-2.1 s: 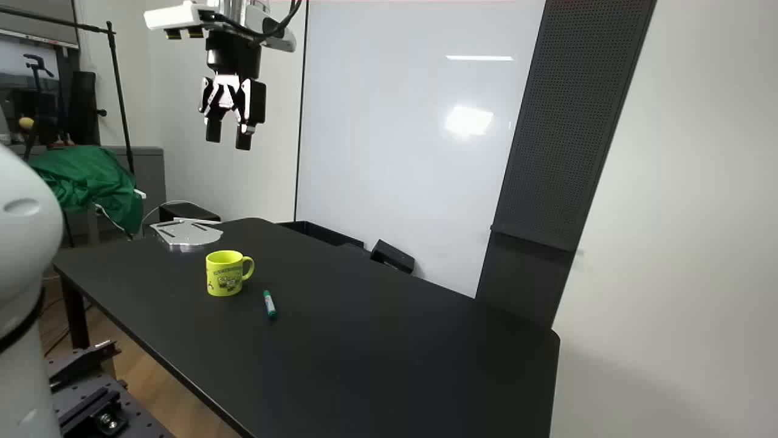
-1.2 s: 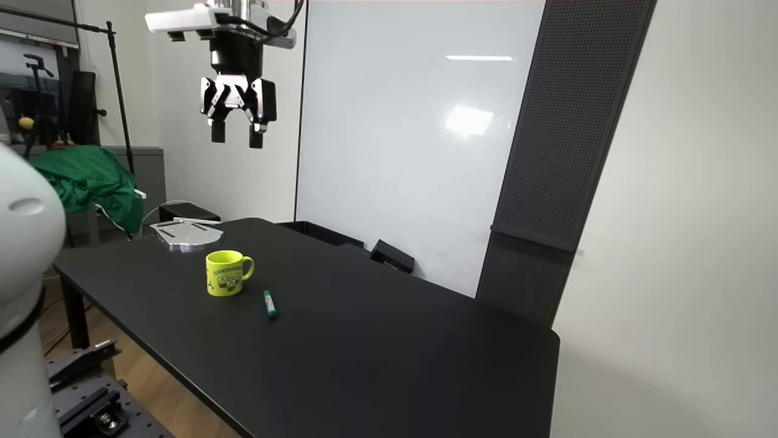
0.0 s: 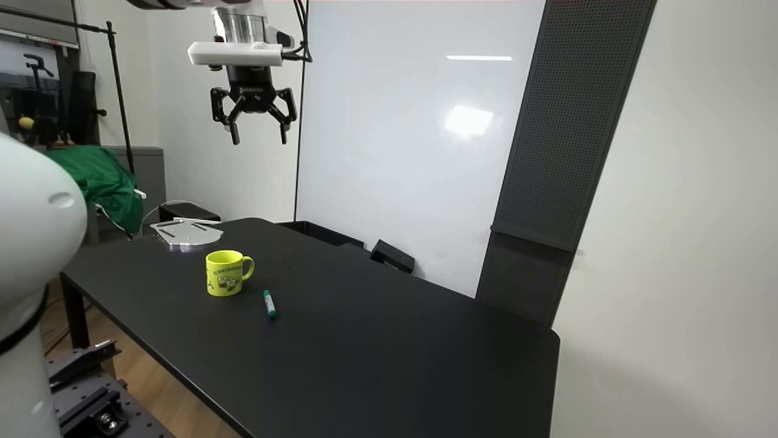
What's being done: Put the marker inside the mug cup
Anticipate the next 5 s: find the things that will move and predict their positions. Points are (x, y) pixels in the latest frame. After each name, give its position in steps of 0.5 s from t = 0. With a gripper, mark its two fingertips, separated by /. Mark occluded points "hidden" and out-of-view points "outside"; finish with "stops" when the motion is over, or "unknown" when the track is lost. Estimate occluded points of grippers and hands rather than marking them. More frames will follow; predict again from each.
green and white marker: (270, 304) (270, 304) (270, 304) (270, 304) (270, 304) (270, 304) (270, 304) (270, 304) (270, 304) (274, 304) (285, 298)
gripper: (283, 142)/(240, 143) (291, 172)/(248, 172) (299, 222)/(258, 224) (284, 256)/(247, 261) (289, 270)/(255, 276) (293, 272)/(259, 279) (294, 284)/(258, 288) (294, 292)/(259, 299) (293, 300)/(259, 307) (286, 311)/(269, 314) (293, 312)/(284, 313)

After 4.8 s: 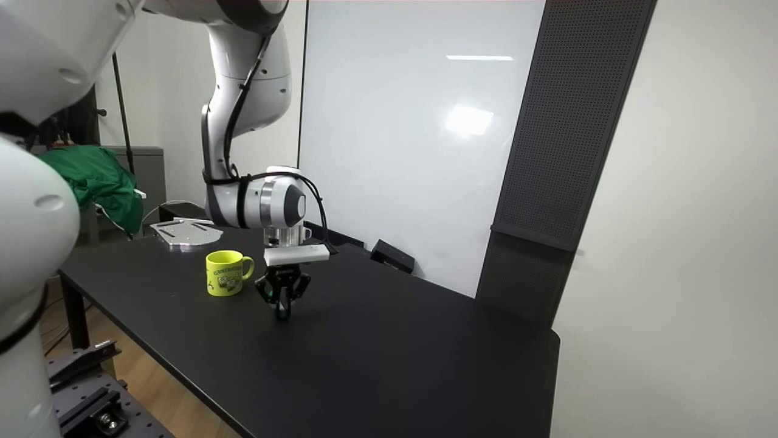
green and white marker: (281, 304) (291, 288) (282, 263) (279, 253) (277, 247) (272, 241) (262, 234) (253, 236) (245, 243) (238, 250) (231, 260)
gripper: (287, 314)/(279, 316) (299, 301)/(291, 302) (293, 270)/(285, 272) (291, 253)/(283, 254) (299, 238)/(293, 240) (292, 236)/(288, 237) (282, 228)/(277, 229) (274, 230)/(270, 231) (266, 239)/(262, 241) (258, 244)/(254, 246) (258, 243)/(250, 247)

